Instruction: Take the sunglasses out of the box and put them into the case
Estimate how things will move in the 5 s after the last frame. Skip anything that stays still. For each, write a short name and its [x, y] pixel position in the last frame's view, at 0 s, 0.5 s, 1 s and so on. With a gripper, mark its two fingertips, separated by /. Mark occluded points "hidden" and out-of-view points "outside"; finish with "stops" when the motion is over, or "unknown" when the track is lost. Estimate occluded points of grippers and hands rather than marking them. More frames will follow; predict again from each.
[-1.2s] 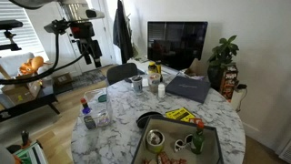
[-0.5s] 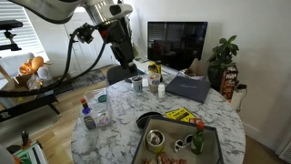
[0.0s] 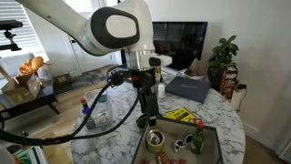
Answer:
white-framed sunglasses: [184, 143] [184, 143] [184, 143] [184, 143] [184, 143] hidden hidden hidden hidden hidden [156, 106]
gripper: [153, 124]/[145, 113] [161, 121]/[152, 109] [176, 137]/[165, 120] [179, 139]/[168, 123] [181, 144]/[171, 126] [183, 147]/[179, 137] [184, 144]/[183, 142] [178, 138]/[176, 136] [155, 127]/[154, 125] [153, 99]/[151, 97] [155, 106]/[154, 105]

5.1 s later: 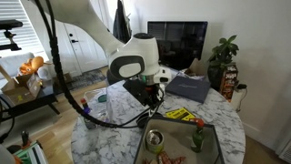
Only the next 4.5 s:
white-framed sunglasses: [156, 106] [158, 107] [145, 98] [136, 92] [138, 94] [143, 99] [146, 103] [148, 112] [149, 118] [149, 119]
gripper: [155, 108]/[154, 107] [158, 109]/[157, 108] [144, 100]/[143, 99] [133, 92]/[132, 91] [137, 95]/[136, 94] [141, 100]/[141, 99] [142, 102]/[142, 101] [149, 111]/[149, 110] [149, 118]/[149, 118] [149, 111]/[150, 106]

